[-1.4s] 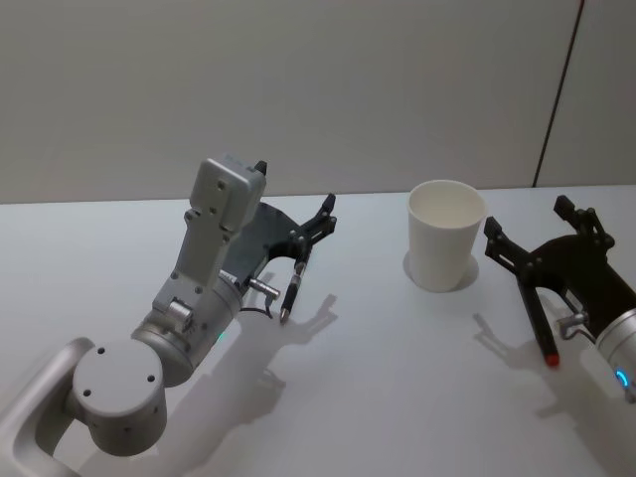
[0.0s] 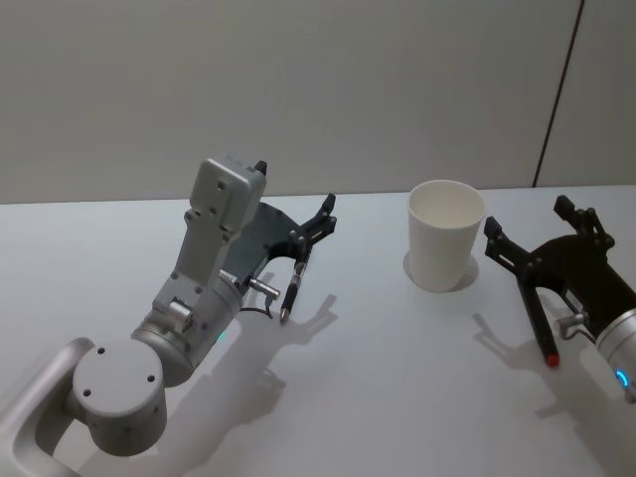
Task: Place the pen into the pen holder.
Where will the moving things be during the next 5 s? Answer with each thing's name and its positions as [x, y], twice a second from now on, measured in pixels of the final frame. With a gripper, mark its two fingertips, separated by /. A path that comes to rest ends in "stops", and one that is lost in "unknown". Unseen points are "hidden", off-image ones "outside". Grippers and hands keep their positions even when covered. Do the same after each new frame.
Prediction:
robot's right gripper: [489, 220]/[556, 199] [500, 224]/[568, 205] [531, 226]/[604, 213] [546, 225]/[620, 219] [543, 232]/[616, 228] [521, 255]/[589, 244] [505, 273]/[570, 264] [497, 289]/[561, 283] [493, 294]/[556, 289] [494, 296]/[551, 291] [497, 295]/[549, 291]

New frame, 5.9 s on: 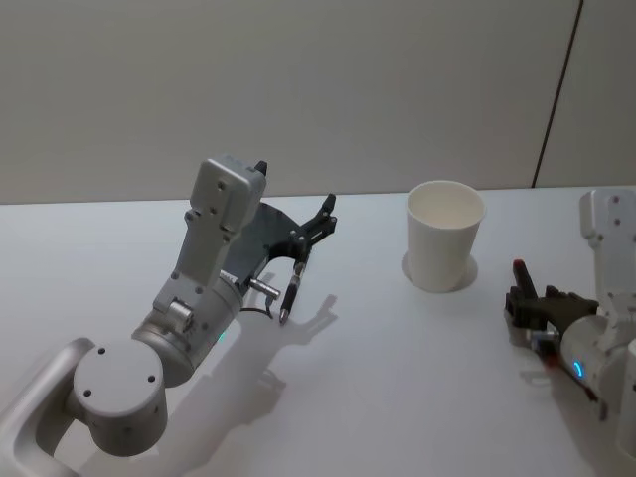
black marker with red ends: [536, 312] [536, 310] [537, 306] [538, 303] [552, 262] [567, 206] [564, 142] [527, 115] [490, 123] [463, 131] [436, 138]
robot's right gripper: [513, 292]/[543, 291] [516, 291]/[540, 291] [522, 291]/[534, 291] [524, 283]/[536, 282] [538, 241]/[550, 240] [555, 182]/[568, 180] [554, 114]/[568, 111] [513, 93]/[526, 88] [474, 104]/[486, 99] [439, 110]/[450, 105] [416, 121]/[427, 115]

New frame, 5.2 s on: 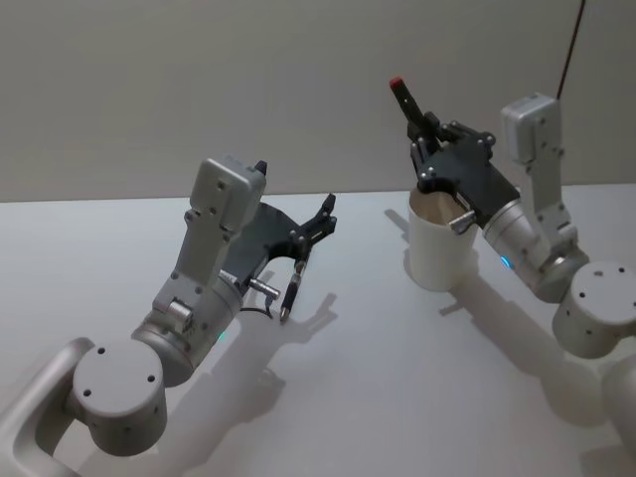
black marker with red ends: [427, 141] [437, 177] [446, 213] stops
robot's left gripper: [264, 167]/[327, 200] [264, 167]/[327, 200] [264, 167]/[327, 200] [264, 167]/[327, 200] [264, 167]/[327, 200] [264, 167]/[327, 200] [264, 167]/[327, 200] [264, 167]/[327, 200] [265, 171]/[328, 204] [256, 190]/[316, 224] [246, 210]/[303, 242]
robot's right gripper: [412, 124]/[423, 118] [393, 133]/[428, 113] [383, 138]/[441, 106] [404, 130]/[466, 100] [419, 136]/[482, 108] [453, 170]/[518, 146] [481, 206]/[548, 184] [489, 221]/[557, 199] stops

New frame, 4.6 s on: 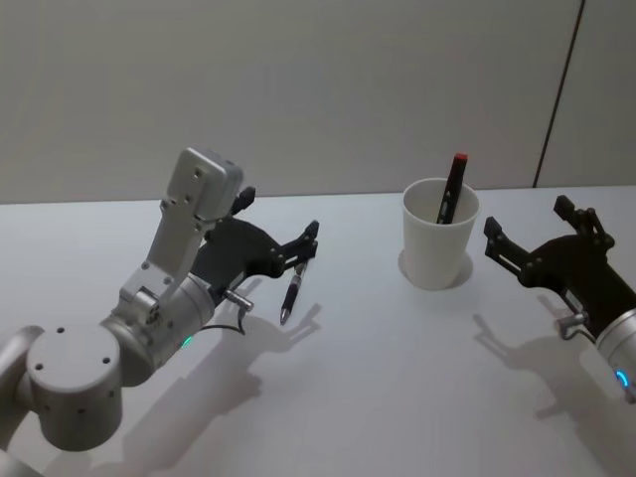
robot's left gripper: [252, 194]/[312, 228] [246, 213]/[303, 246] [252, 225]/[307, 255] [256, 235]/[310, 263] [251, 252]/[306, 277] [249, 268]/[305, 289] [251, 274]/[308, 295] [254, 272]/[310, 294] [255, 274]/[311, 295] [254, 277]/[310, 294] [258, 279]/[304, 292]

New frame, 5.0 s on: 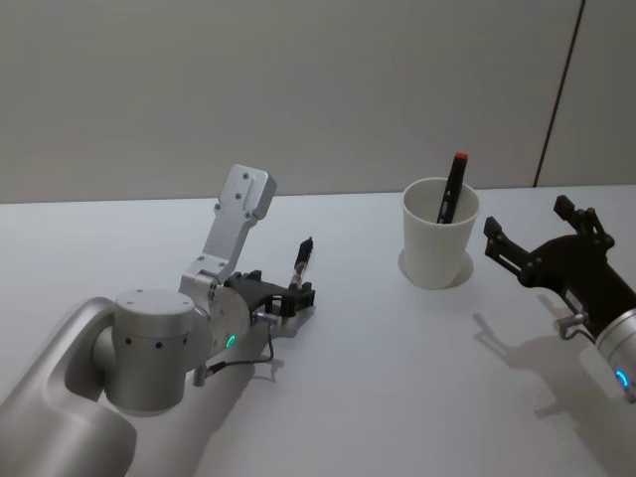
black and silver pen: [296, 280] [291, 278] [289, 277] [290, 247] [290, 217] [288, 168] [313, 150] [358, 156] [403, 162] [429, 167] [443, 171]
robot's left gripper: [258, 279]/[304, 292] [271, 284]/[291, 289] [277, 286]/[285, 288] [277, 277]/[286, 279] [277, 236]/[285, 238] [271, 191]/[279, 192] [277, 160]/[285, 163] [314, 167]/[321, 172] [372, 194]/[378, 200] [397, 205]/[403, 212] [404, 208]/[410, 215]
robot's right gripper: [489, 220]/[556, 199] [489, 220]/[556, 199] [489, 220]/[556, 199] [489, 220]/[556, 199] [489, 220]/[556, 199] [489, 220]/[556, 199] [489, 220]/[556, 199] [489, 220]/[556, 199] [489, 220]/[556, 199] [488, 221]/[555, 200] [471, 228]/[534, 205]

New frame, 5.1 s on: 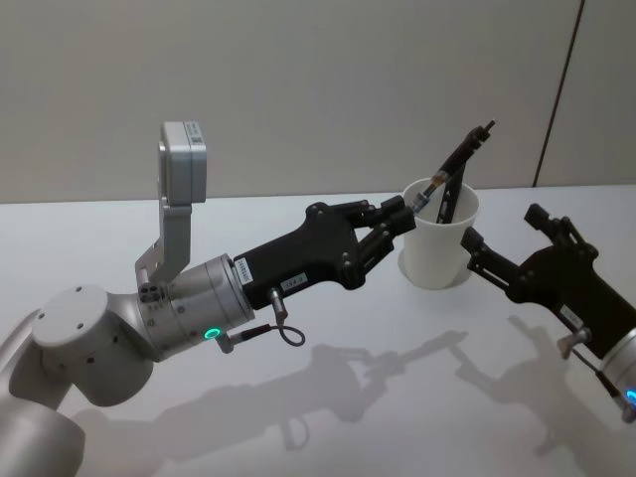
robot's left gripper: [405, 209]/[411, 216] [407, 210]/[412, 217] [407, 210]/[413, 217] [407, 210]/[413, 217] [407, 210]/[413, 217] [407, 210]/[413, 217] [407, 210]/[413, 217] [407, 210]/[413, 217] [407, 210]/[413, 217] [407, 209]/[414, 217] [403, 196]/[428, 228]
robot's right gripper: [467, 231]/[529, 208] [465, 238]/[517, 218] [491, 213]/[527, 207] [497, 171]/[526, 175] [458, 159]/[493, 164] [427, 161]/[466, 167] [415, 162]/[453, 169] [421, 163]/[440, 167] [429, 167]/[435, 168] stops

